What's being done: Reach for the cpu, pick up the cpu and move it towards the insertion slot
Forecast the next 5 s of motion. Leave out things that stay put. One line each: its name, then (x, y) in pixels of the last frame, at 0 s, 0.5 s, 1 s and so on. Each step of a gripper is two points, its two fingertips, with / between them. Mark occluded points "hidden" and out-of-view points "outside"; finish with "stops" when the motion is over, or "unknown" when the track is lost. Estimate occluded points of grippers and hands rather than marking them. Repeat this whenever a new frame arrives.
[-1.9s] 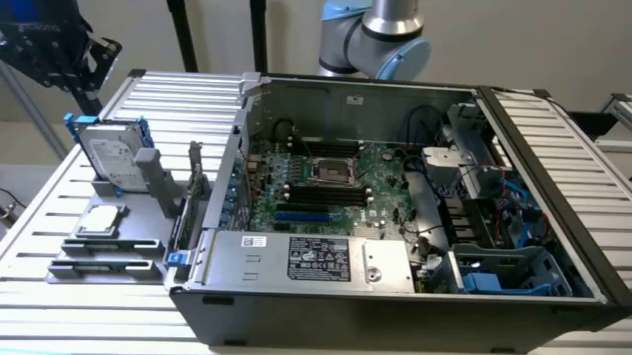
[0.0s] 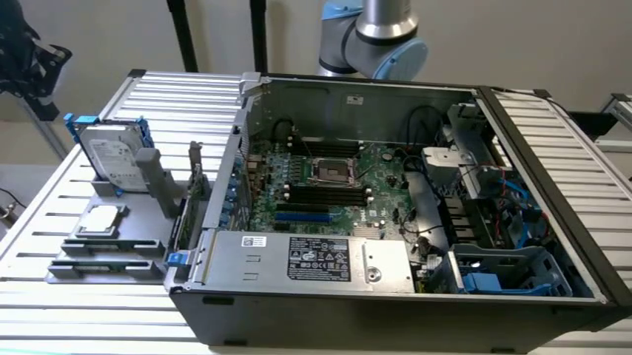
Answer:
gripper: (54, 119)/(53, 119) (44, 120)/(44, 120) (44, 120)/(43, 120) (51, 121)/(36, 120) (59, 120)/(26, 119) (64, 119)/(19, 117) (66, 122)/(21, 120) (69, 128)/(25, 126) (70, 136)/(26, 135) (71, 145)/(27, 144) (71, 155)/(27, 154)

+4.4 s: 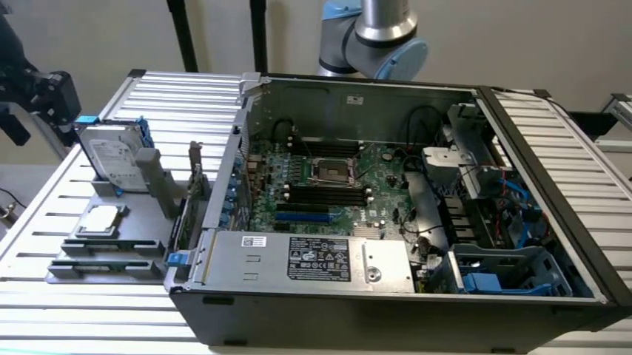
gripper: (71, 143)/(26, 142) (71, 152)/(27, 151) (73, 162)/(29, 161) (82, 167)/(38, 167) (87, 171)/(44, 172) (90, 175)/(48, 176) (93, 178)/(52, 180) (97, 181)/(56, 182) (99, 184)/(59, 185) (100, 188)/(61, 189) (103, 192)/(65, 192)

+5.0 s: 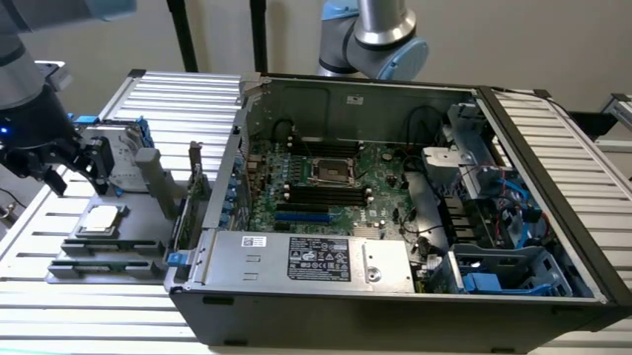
gripper: (103, 192)/(65, 192) (105, 196)/(68, 196) (107, 199)/(71, 199) (110, 203)/(73, 203) (112, 206)/(76, 206) (112, 208)/(77, 208) (113, 210)/(77, 210) (112, 213)/(77, 213) (114, 216)/(78, 216) stops

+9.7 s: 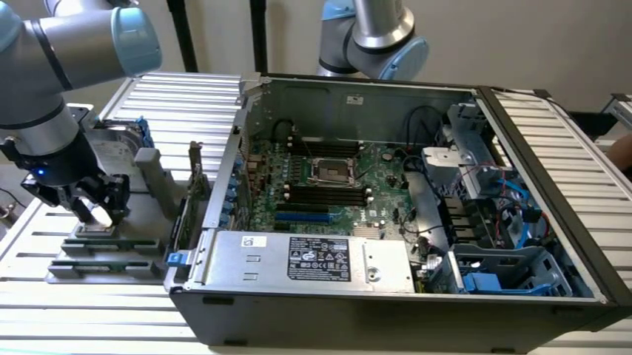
square silver CPU: (100, 218) (100, 218) (99, 217) (98, 215) (97, 213) (96, 211) (90, 202) (84, 193) (78, 184) (75, 174) (83, 164)
gripper: (119, 219)/(85, 218) (117, 219)/(88, 219) (117, 220)/(88, 219) (116, 220)/(88, 219) (116, 220)/(88, 219) (112, 214)/(84, 213) (107, 206)/(77, 205) (101, 197)/(70, 196) (95, 188)/(63, 187) (92, 179)/(59, 178) (100, 169)/(66, 168)

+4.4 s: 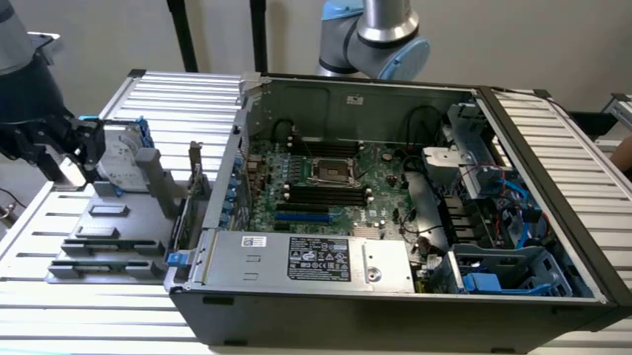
square silver CPU: (73, 177) (81, 166) (90, 156) (98, 145) (112, 138) (128, 132) (145, 127) (162, 122) (179, 117) (199, 117) (219, 116)
gripper: (92, 181)/(60, 180) (98, 171)/(64, 170) (108, 162)/(73, 160) (120, 151)/(84, 150) (133, 141)/(96, 139) (149, 131)/(111, 129) (166, 125)/(128, 123) (184, 122)/(146, 121) (204, 122)/(165, 120) (223, 121)/(185, 119) (242, 121)/(205, 120)

